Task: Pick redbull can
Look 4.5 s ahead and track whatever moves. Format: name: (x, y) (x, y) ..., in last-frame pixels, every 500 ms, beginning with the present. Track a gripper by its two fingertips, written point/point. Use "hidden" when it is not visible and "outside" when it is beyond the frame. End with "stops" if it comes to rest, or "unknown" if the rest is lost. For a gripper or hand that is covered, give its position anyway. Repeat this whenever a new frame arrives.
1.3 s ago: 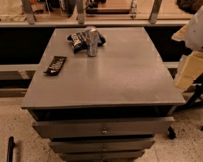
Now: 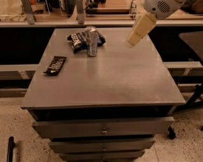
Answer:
robot gripper: (129, 47)/(127, 42) (125, 47)/(124, 43) (105, 45)/(105, 39) (86, 42)/(88, 36) (86, 45)/(88, 37) (84, 48)/(87, 39) (82, 47)/(86, 36) (80, 45)/(86, 34) (82, 41)/(86, 33) (84, 38)/(86, 33)

